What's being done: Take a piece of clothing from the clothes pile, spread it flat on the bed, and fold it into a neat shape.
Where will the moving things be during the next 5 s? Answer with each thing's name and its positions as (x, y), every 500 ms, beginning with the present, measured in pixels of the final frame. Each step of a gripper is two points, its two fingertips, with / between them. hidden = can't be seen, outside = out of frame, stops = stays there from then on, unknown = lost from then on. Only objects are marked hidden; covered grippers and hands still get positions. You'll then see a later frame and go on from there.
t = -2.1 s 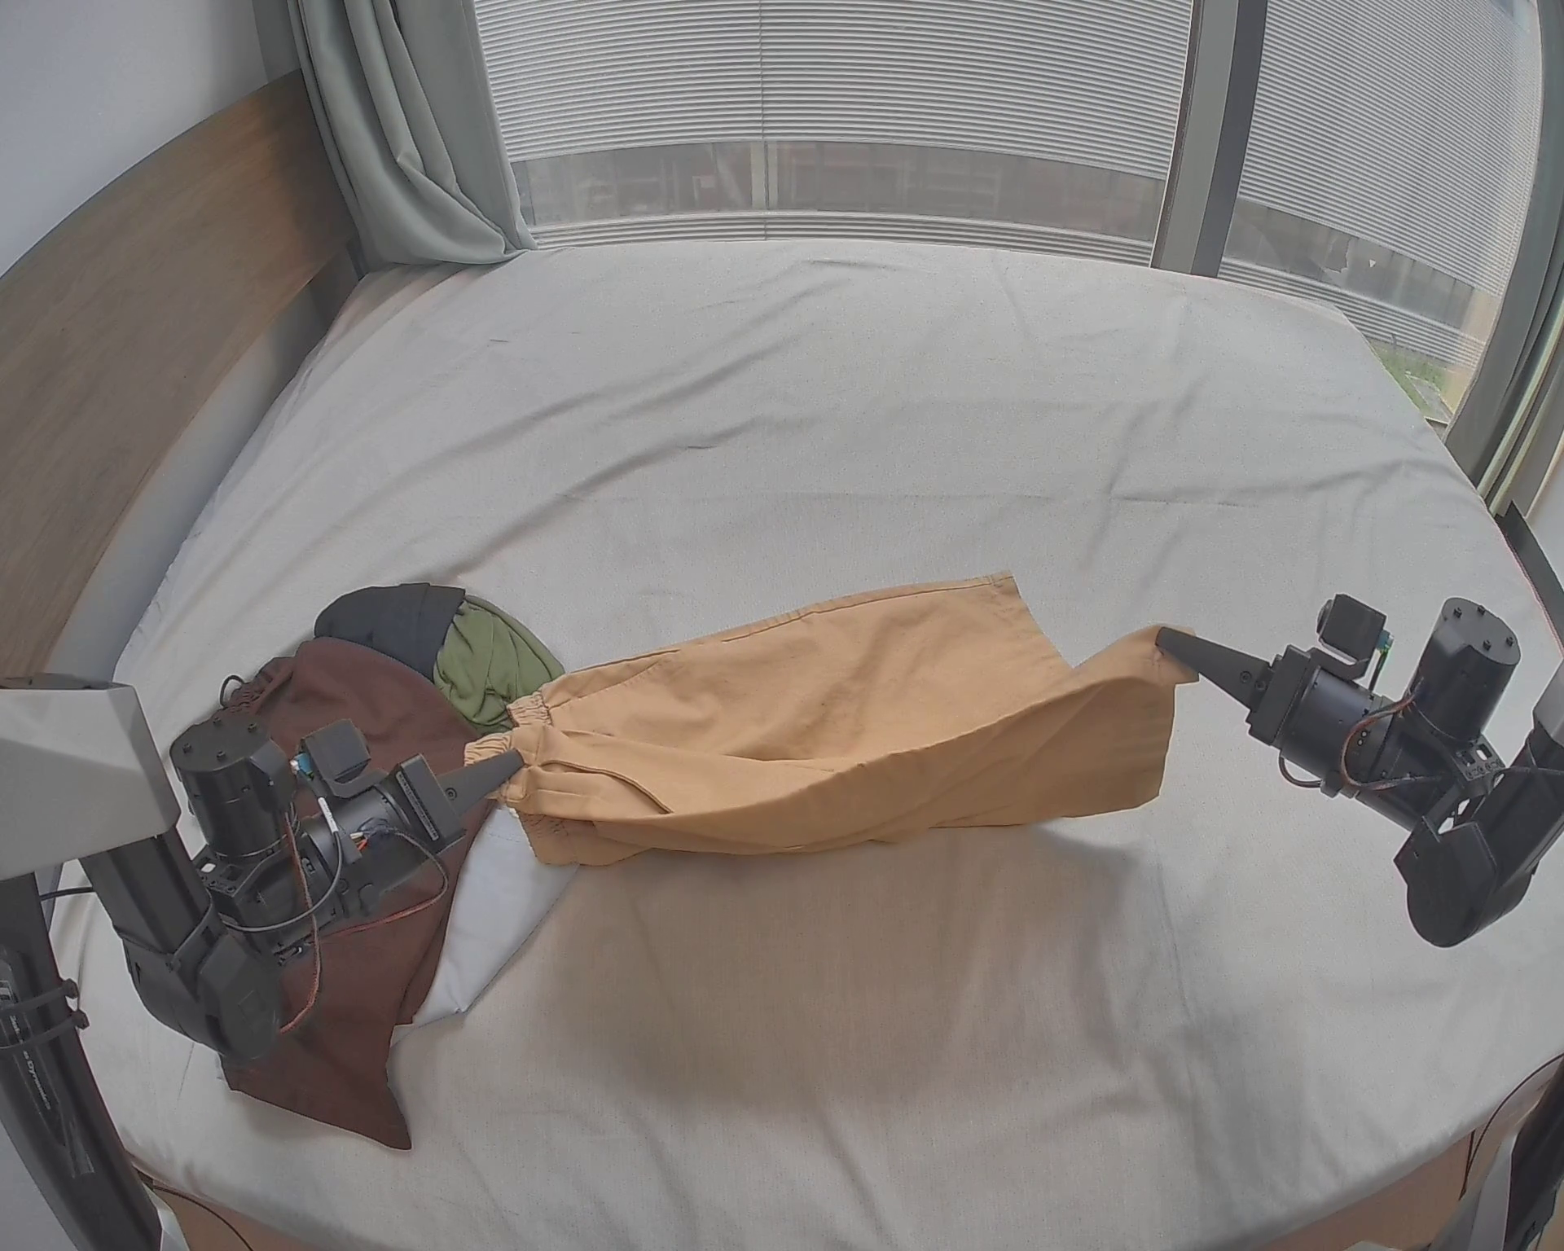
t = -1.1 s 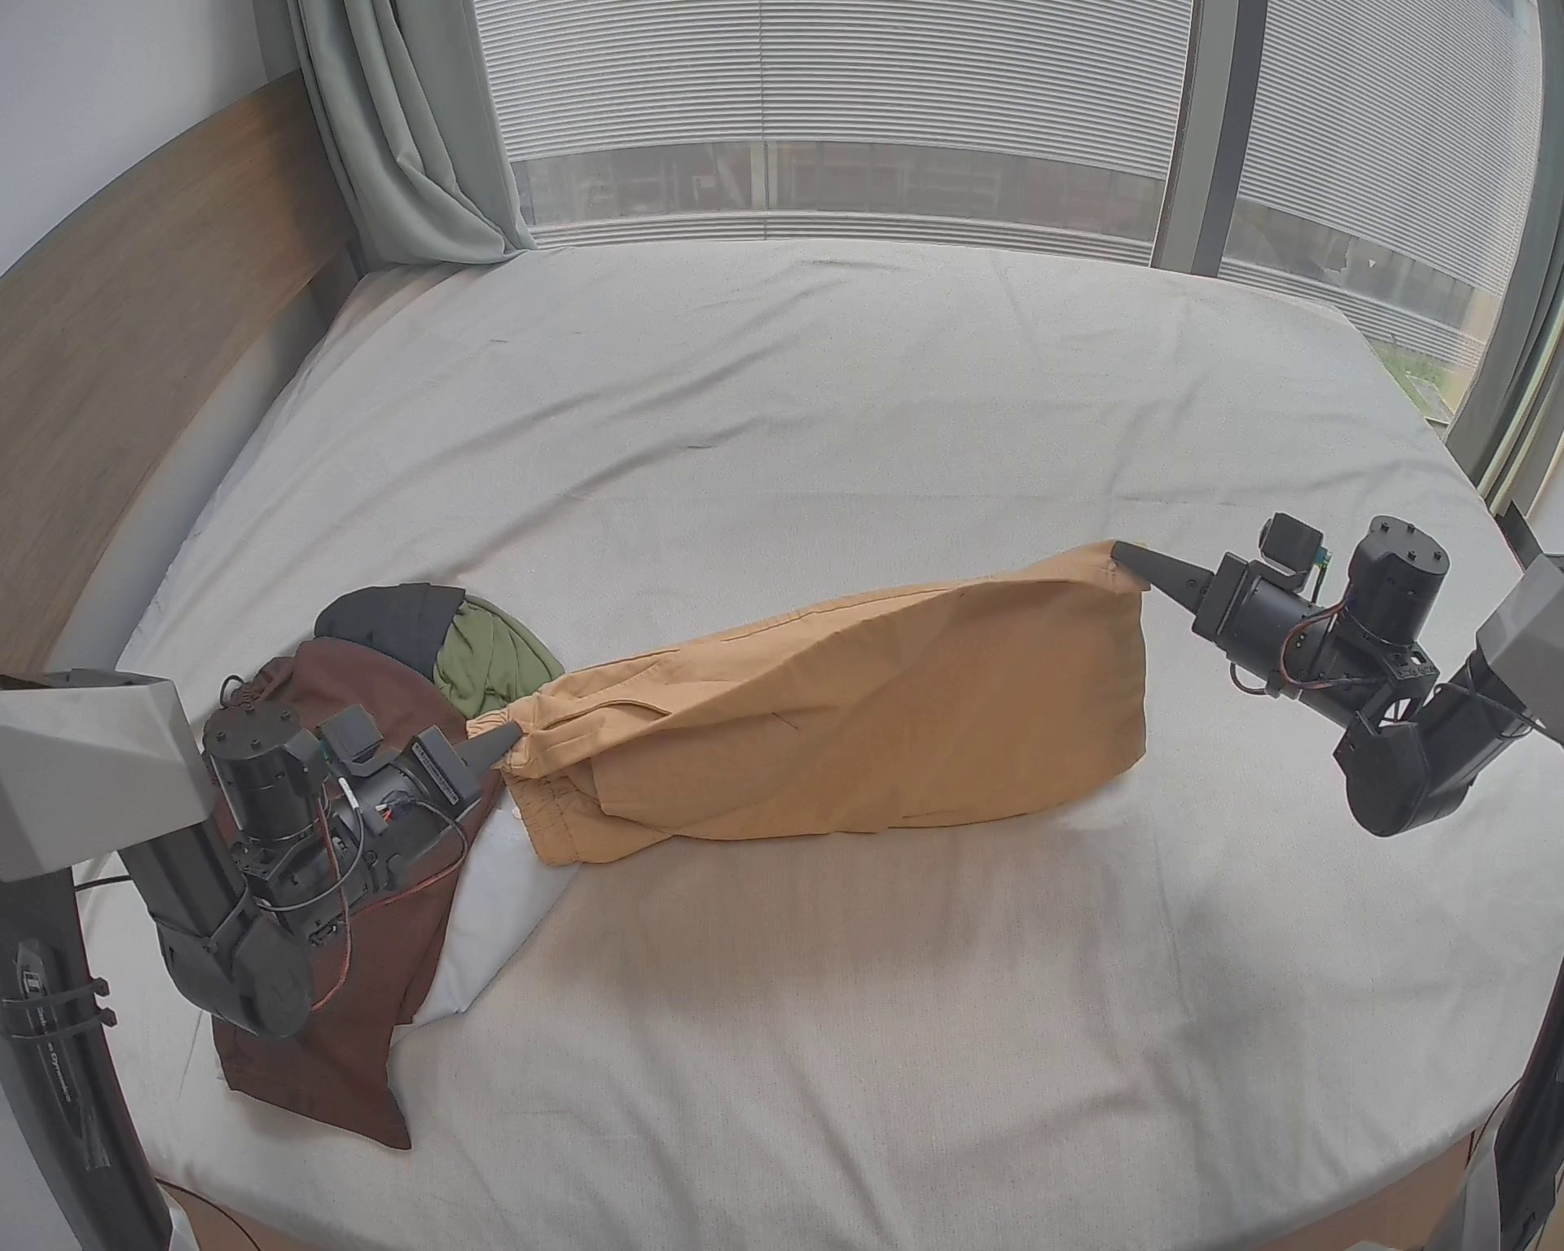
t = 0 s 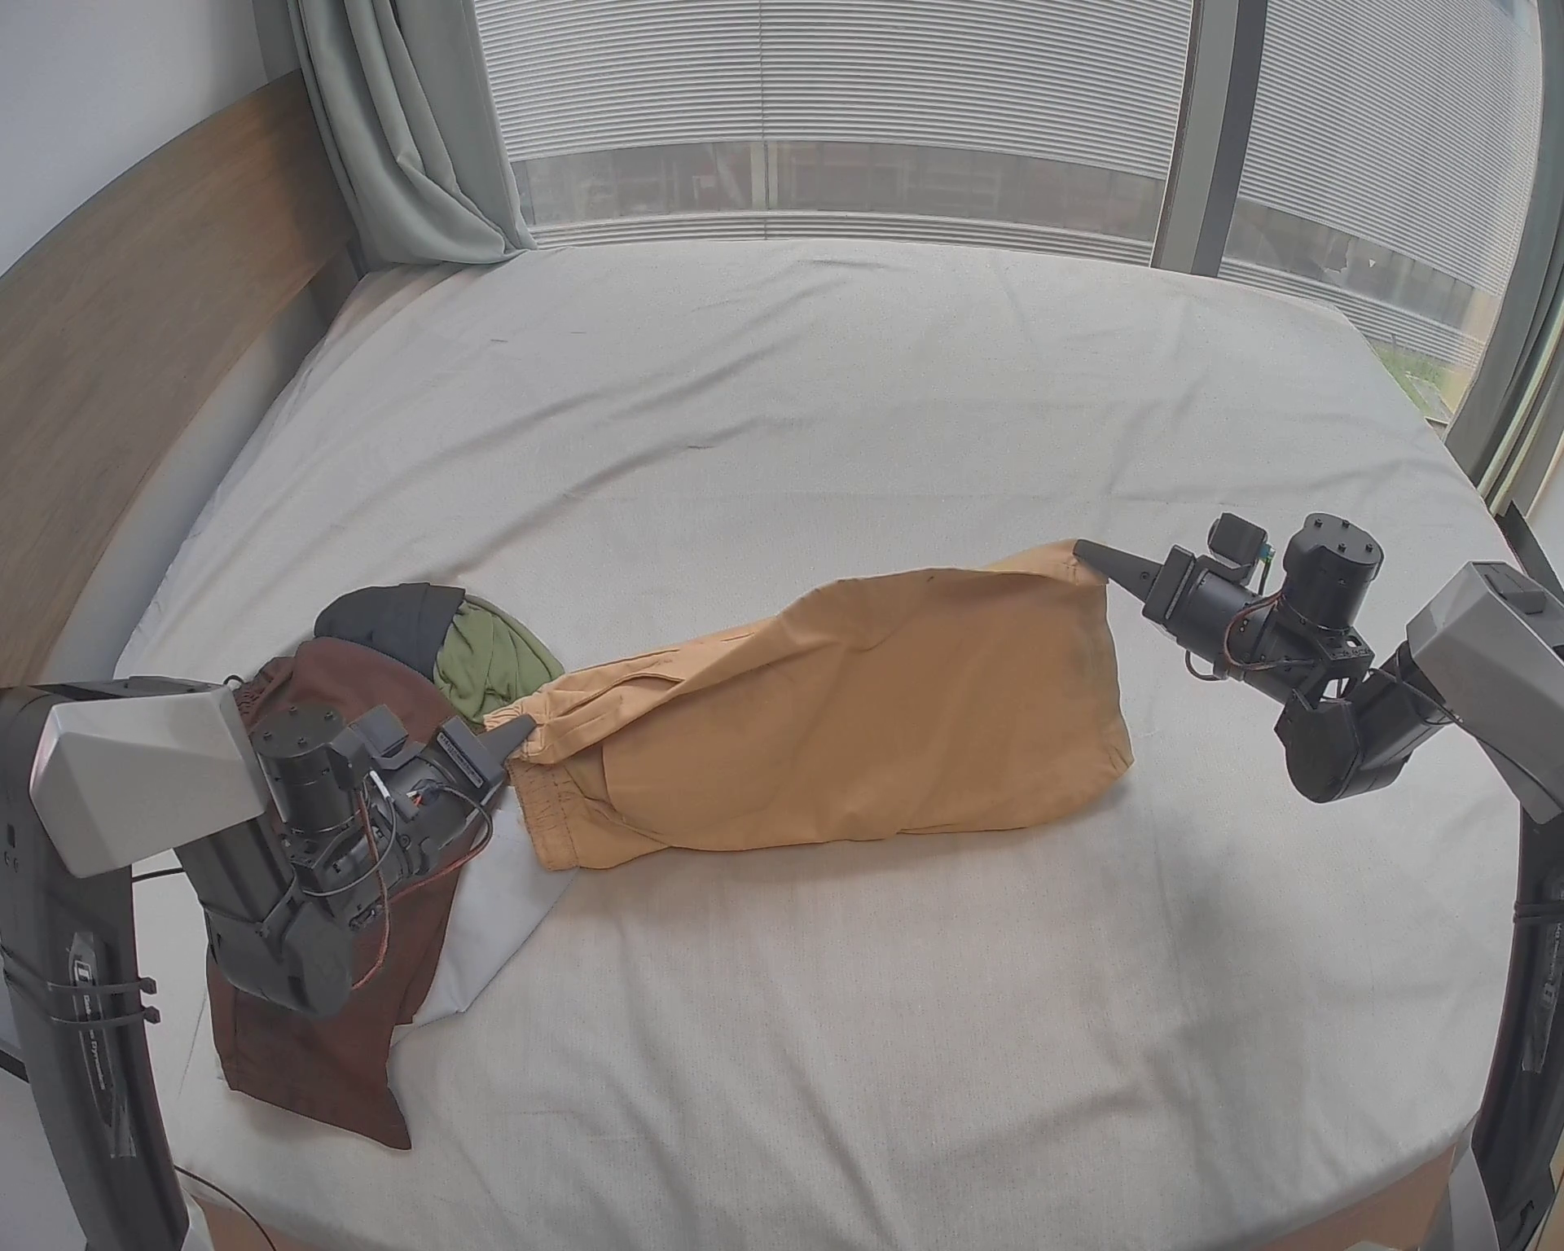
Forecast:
robot's left gripper: (529, 730)/(533, 726) (536, 724)/(540, 719) (525, 724)/(549, 694) (511, 729)/(558, 669) (513, 736)/(560, 676) (522, 746)/(584, 706) (524, 752)/(587, 718) (494, 753)/(569, 740) stops
robot's right gripper: (1079, 545)/(1081, 546) (1057, 538)/(1059, 539) (1051, 530)/(1062, 538) (1038, 535)/(1078, 566) (1044, 595)/(1087, 619) (1033, 663)/(1077, 683) (1041, 707)/(1083, 720) (1028, 763)/(1073, 774) (1023, 793)/(1069, 805) (1008, 807)/(1059, 821) (992, 811)/(1045, 827)

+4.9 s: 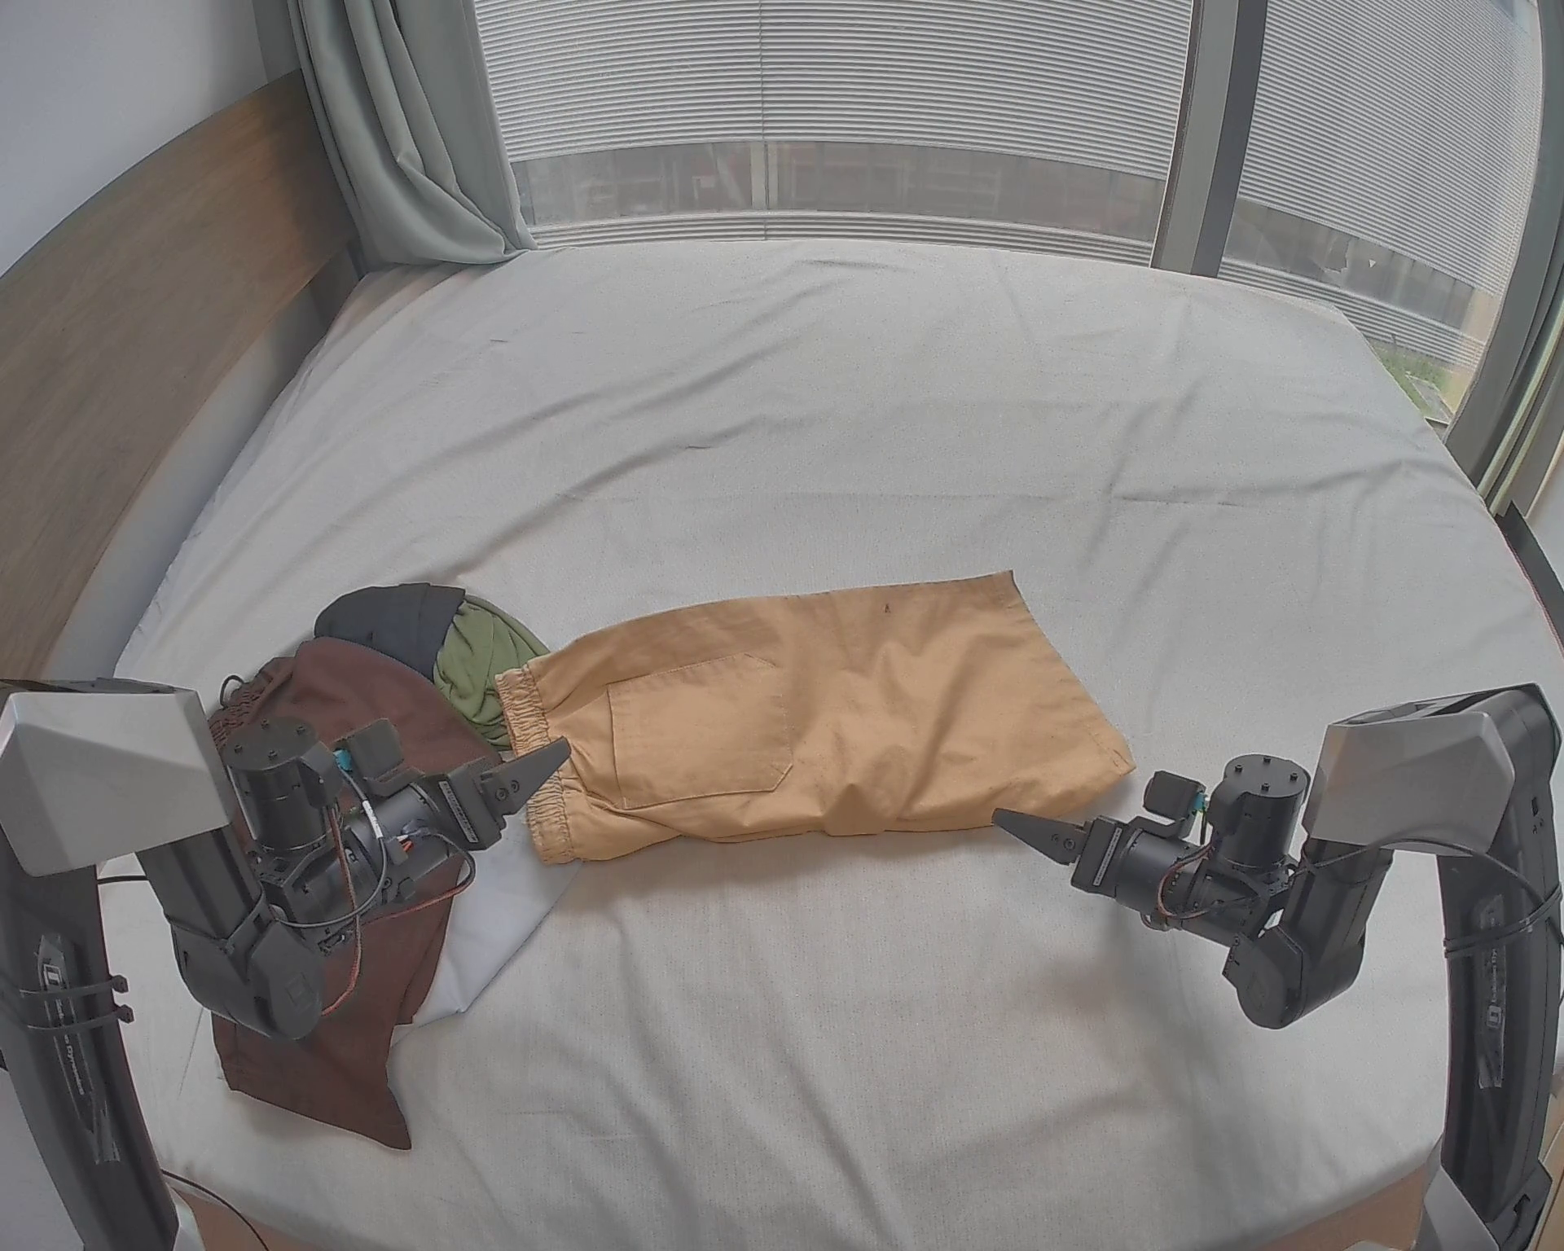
tan shorts: (821, 718) (821, 718) (821, 718) (824, 722) (827, 726) (838, 743) (861, 779) (885, 815) (898, 836) (907, 851) (907, 853)
robot's left gripper: (492, 765)/(566, 750) (493, 765)/(567, 751) (493, 766)/(568, 752) (494, 765)/(568, 751) (494, 764)/(568, 750) (494, 765)/(567, 750) (494, 766)/(567, 751) (496, 771)/(569, 755) (497, 772)/(570, 757) (515, 783)/(585, 773) (518, 789)/(587, 781)
robot's right gripper: (998, 810)/(1052, 826) (968, 796)/(1019, 821) (956, 771)/(1002, 806) (949, 752)/(996, 788) (970, 778)/(974, 781) (989, 813)/(993, 815) (1022, 863)/(1025, 864) (1044, 908)/(1048, 908) (1066, 952)/(1070, 952) (1039, 965)/(1095, 962) (1031, 1044)/(1093, 1022)

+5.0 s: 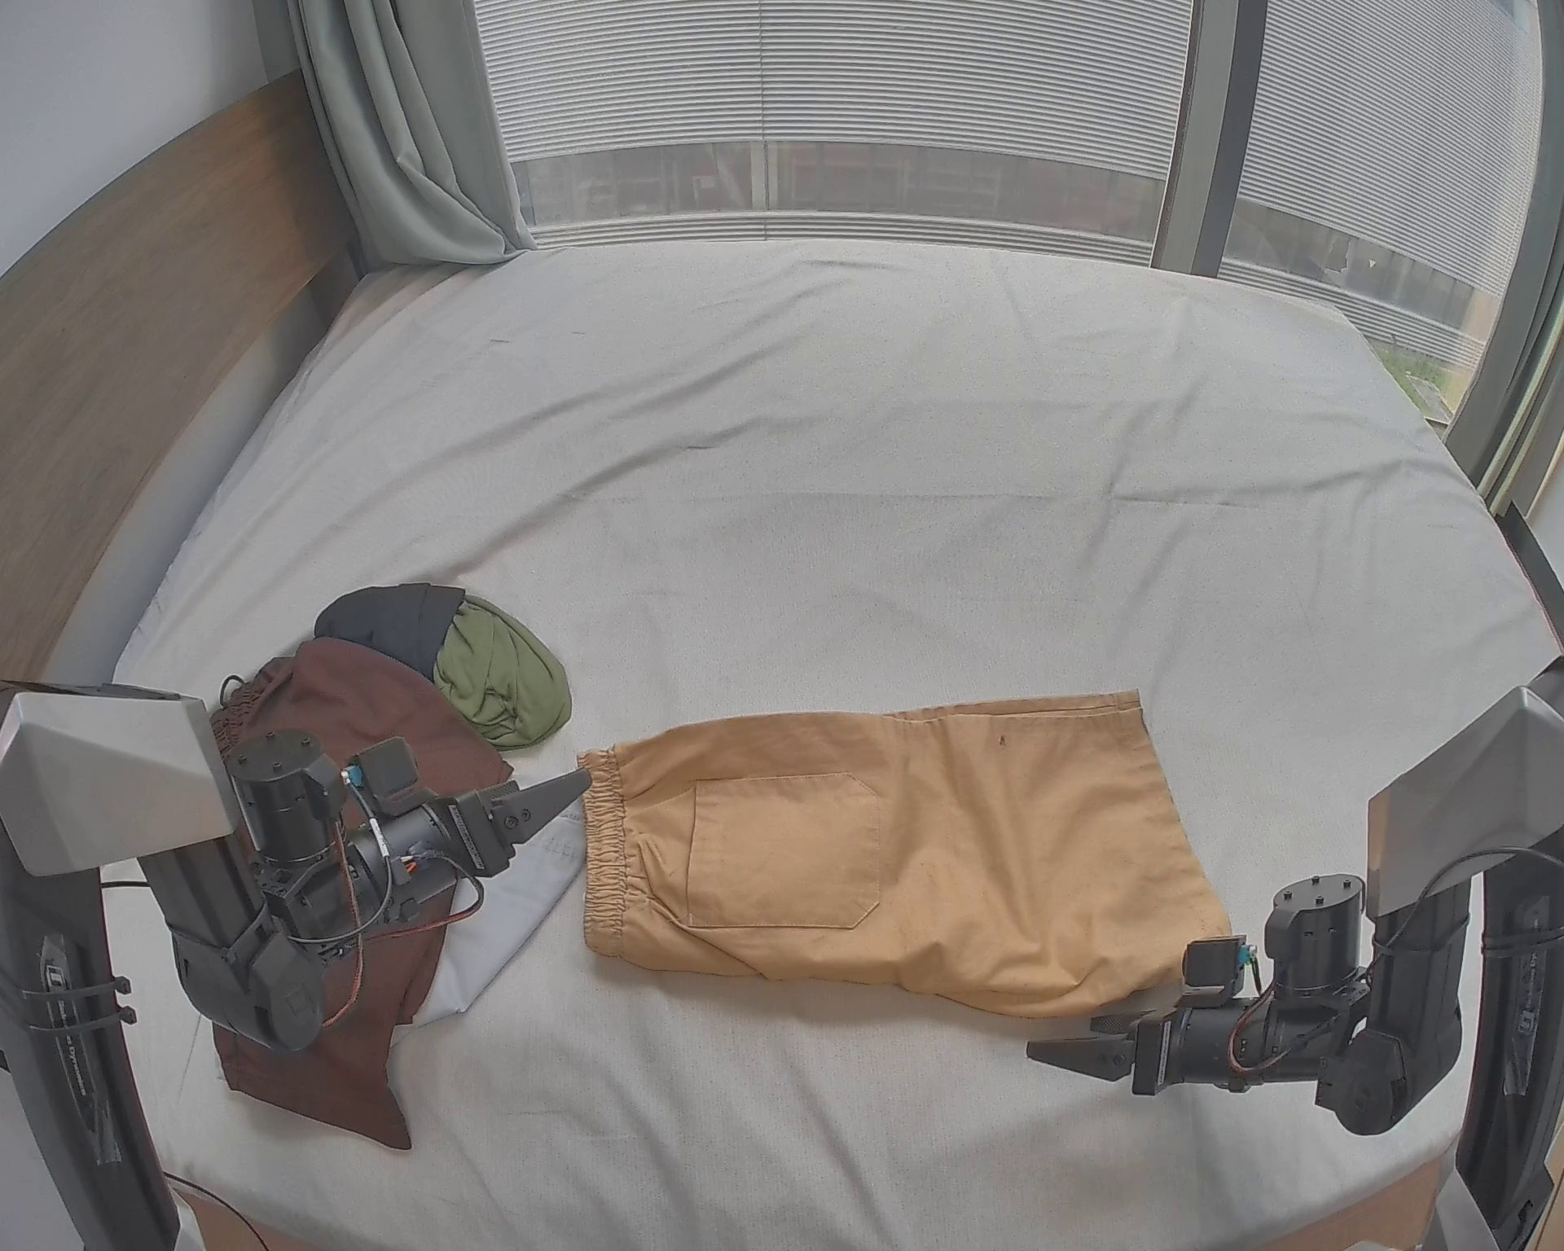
robot's left gripper: (518, 789)/(587, 781) (522, 798)/(591, 790) (552, 835)/(622, 830) (567, 873)/(638, 868) (586, 905)/(656, 901) (602, 919)/(672, 912) (605, 904)/(669, 863) (625, 889)/(690, 843) (640, 882)/(671, 861) (649, 879)/(657, 874) (639, 877)/(648, 872)
robot's right gripper: (1031, 1044)/(1093, 1022) (1037, 1038)/(1085, 1005) (1041, 999)/(1089, 970) (1038, 996)/(1088, 968) (1036, 999)/(1086, 971) stops

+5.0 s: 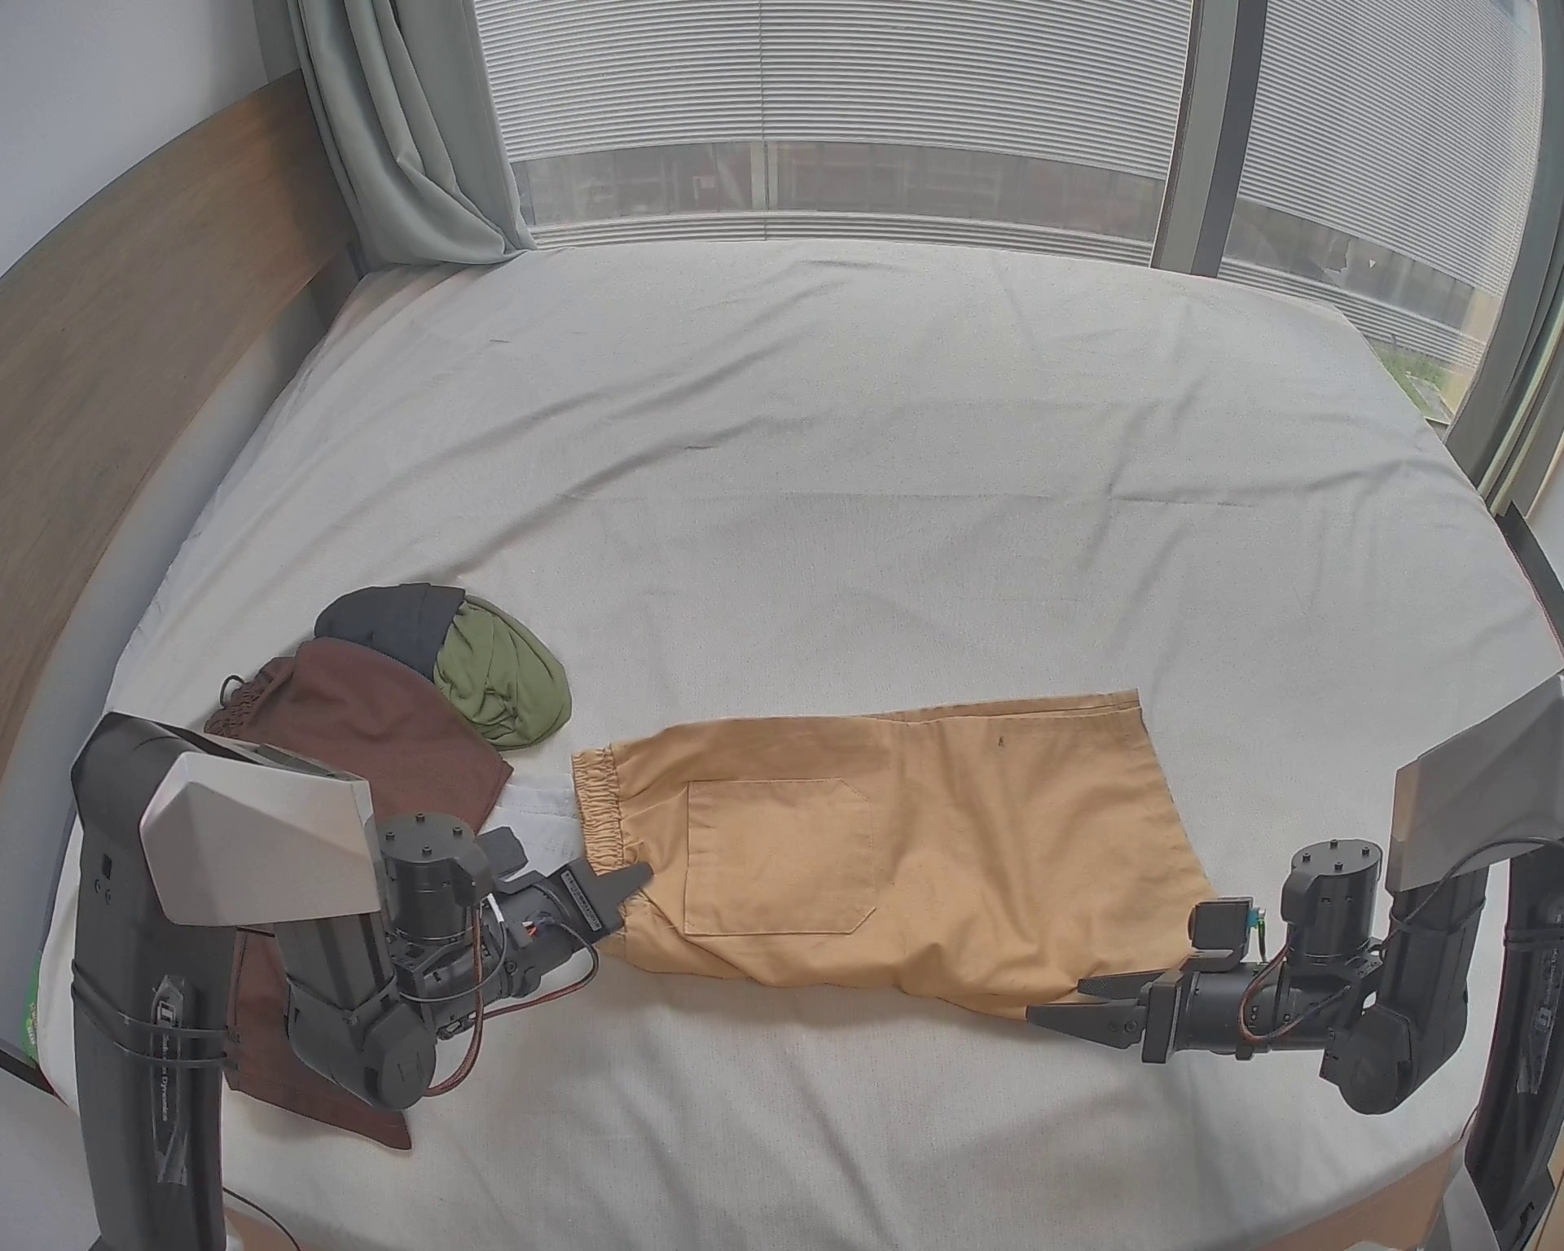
tan shorts: (902, 855) (884, 858) (866, 861) (847, 864) (832, 866) (810, 866) (798, 865) (797, 865) (806, 866) (817, 868) (829, 869)
robot's left gripper: (639, 877)/(648, 872) (614, 878)/(623, 874) (589, 862)/(597, 858) (562, 854)/(569, 850) (542, 852)/(549, 848) (512, 836)/(518, 832) (505, 834)/(511, 830) (509, 825)/(515, 821) (519, 823)/(525, 820) (534, 823)/(540, 820) (561, 823)/(569, 821)

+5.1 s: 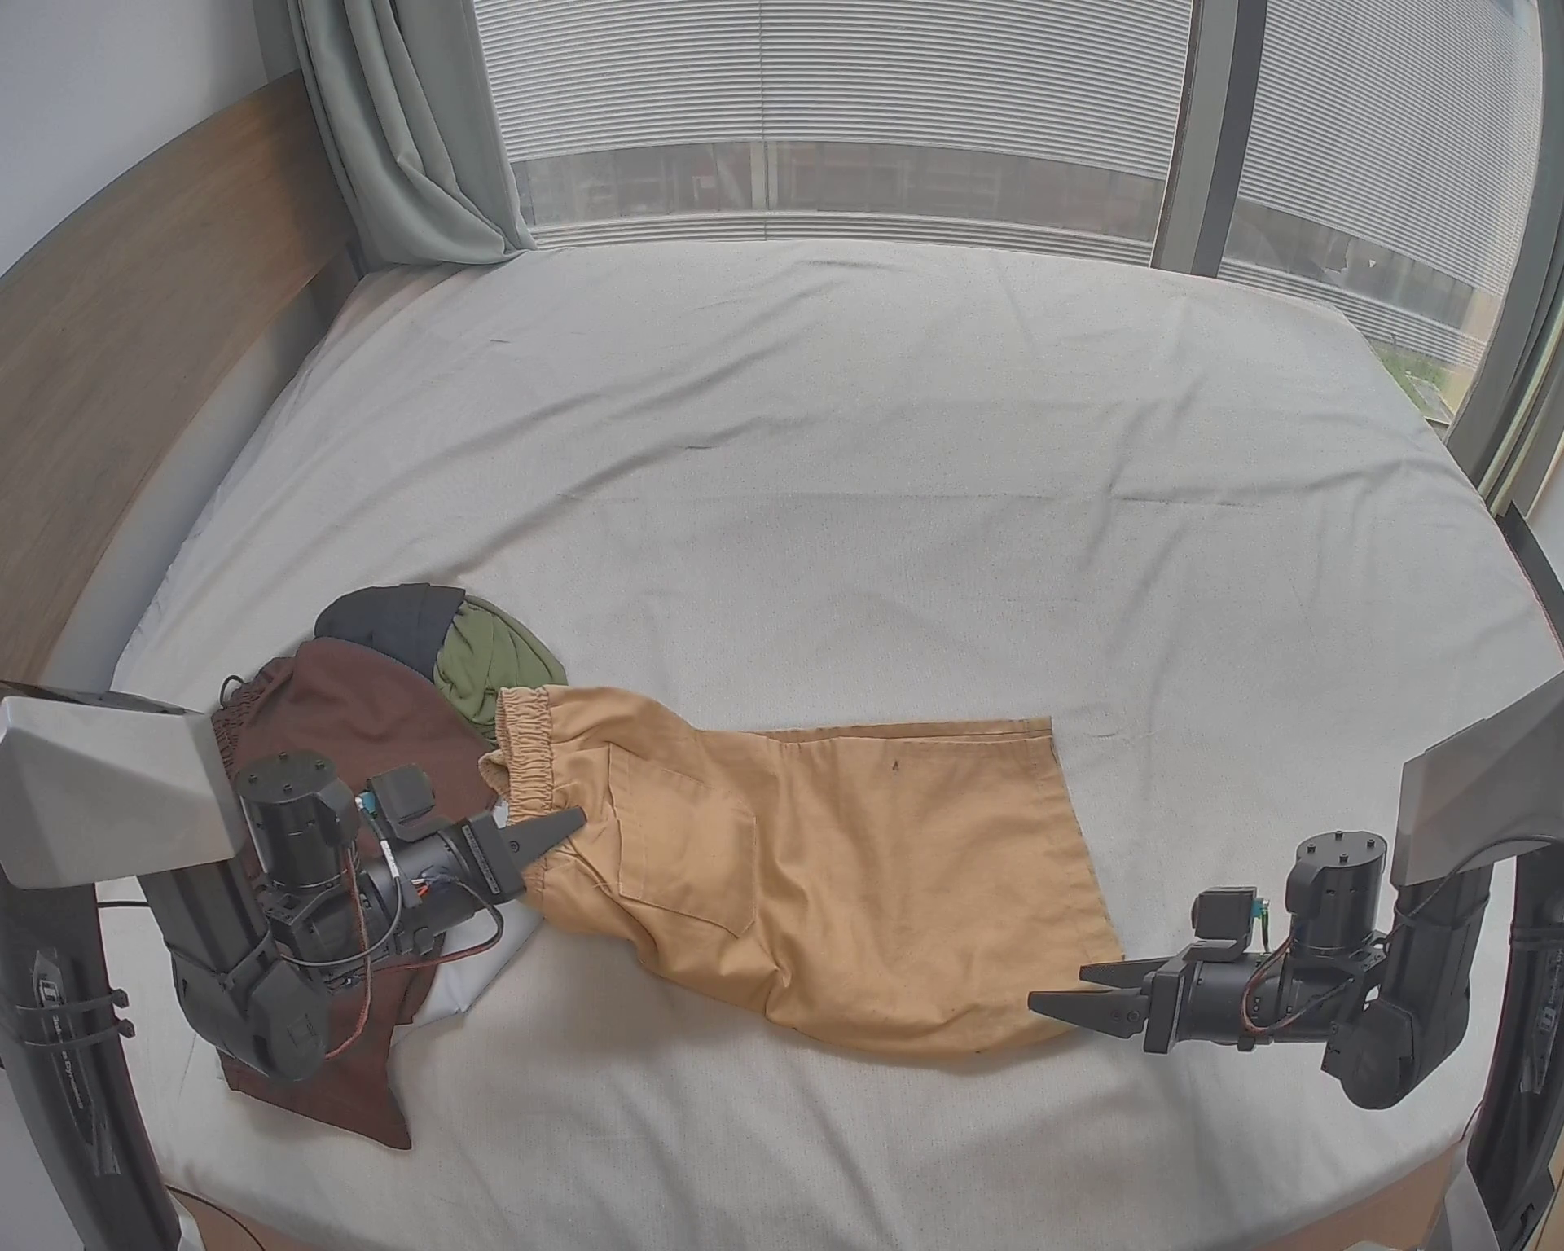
tan shorts: (831, 870) (847, 866) (862, 861) (880, 853) (903, 855) (924, 864) (939, 875) (945, 884) stops
robot's left gripper: (574, 822)/(582, 819) (616, 807)/(624, 804) (671, 791)/(679, 787) (724, 772)/(731, 768) (787, 770)/(794, 766) (833, 793)/(840, 790) (888, 836)/(896, 832) (931, 850)/(939, 847) (903, 853)/(972, 823) (856, 812)/(926, 782) (706, 772)/(779, 757)
robot's right gripper: (1033, 996)/(1083, 968) (1037, 986)/(1087, 958) (1041, 980)/(1090, 952) (1042, 975)/(1091, 947) (1047, 952)/(1095, 929) (1057, 925)/(1103, 906) (1065, 882)/(1107, 871) (1068, 864)/(1109, 854) (1067, 862)/(1108, 852) (1047, 876)/(1090, 870) (989, 968)/(1046, 958)

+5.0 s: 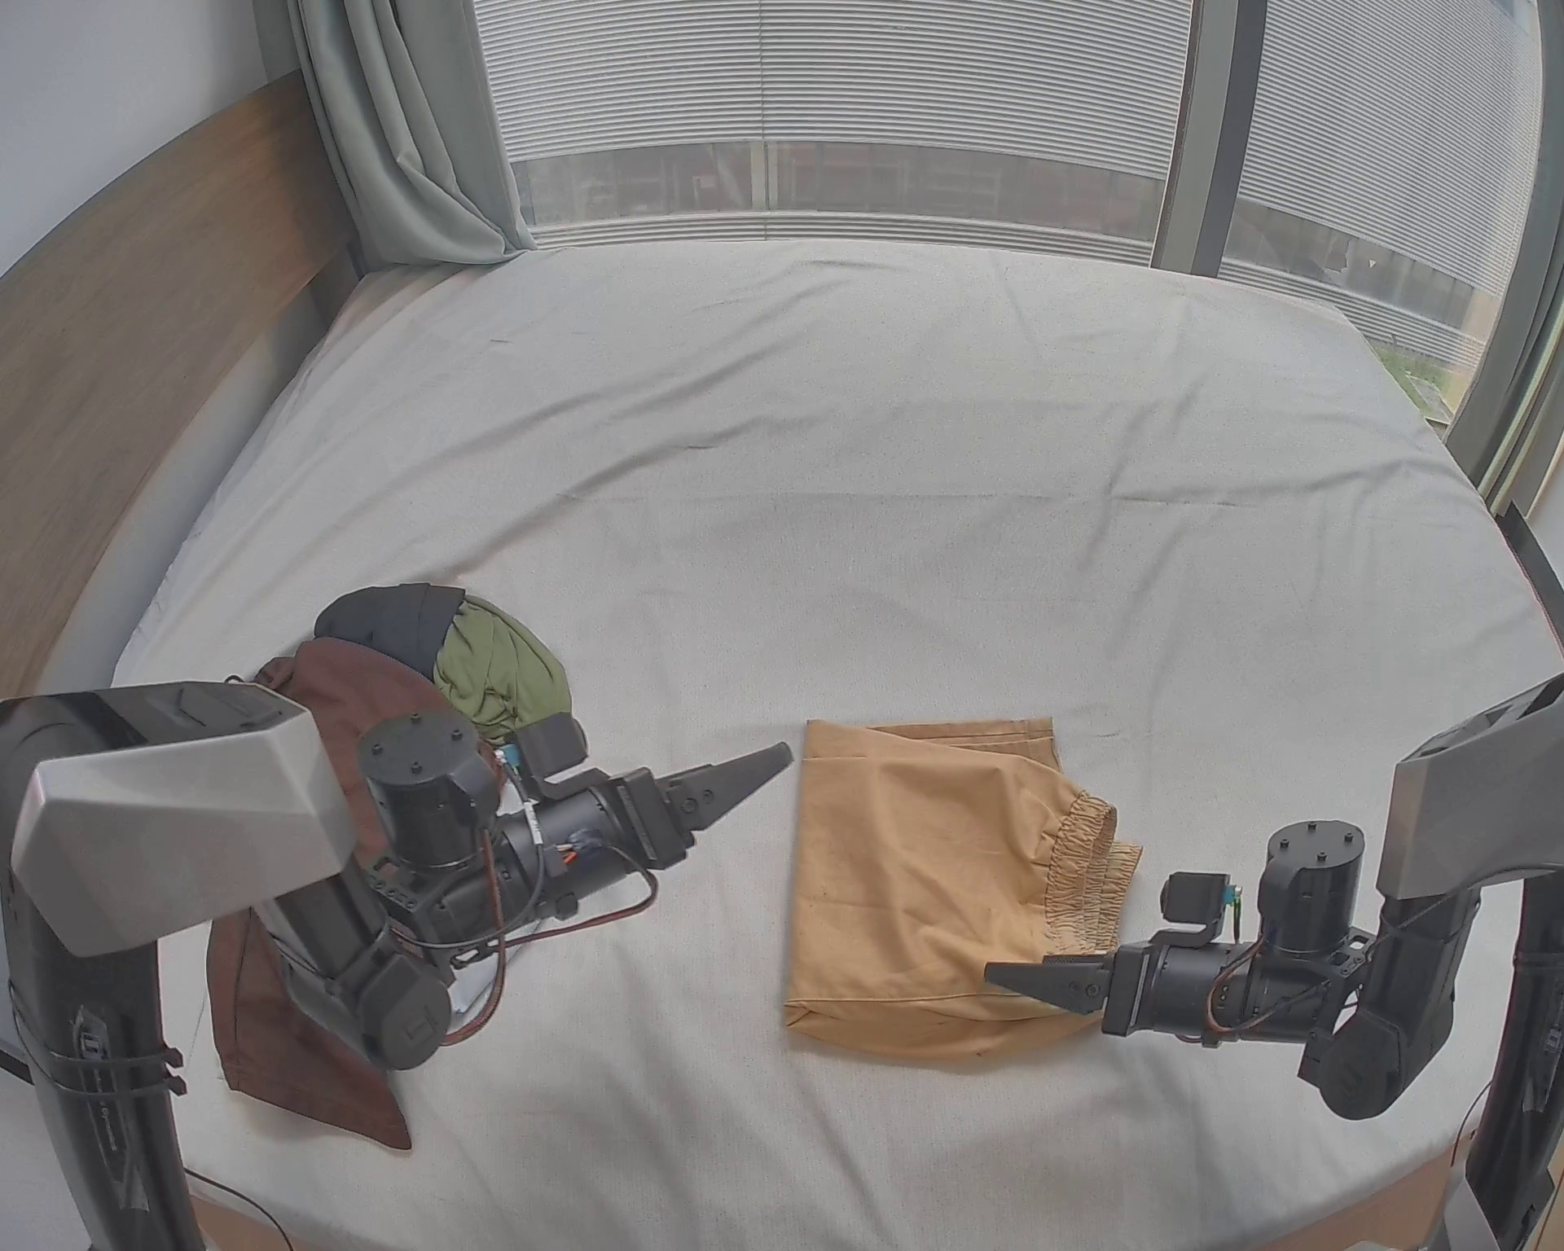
robot's left gripper: (706, 772)/(779, 757) (615, 758)/(687, 749) (597, 750)/(673, 753) (599, 749)/(676, 753) (594, 745)/(671, 752) (569, 743)/(649, 758) (566, 754)/(648, 778) (555, 774)/(642, 829) stops
robot's right gripper: (989, 968)/(1046, 958) (987, 1009)/(1049, 1000) (1006, 834)/(1062, 848) (1016, 816)/(1076, 840) (1013, 823)/(1073, 847) (1018, 840)/(1081, 847) (1040, 915)/(1108, 896) (1055, 959)/(1124, 945) (1044, 983)/(1113, 971) (1008, 976)/(1076, 972) (1037, 974)/(1046, 974)

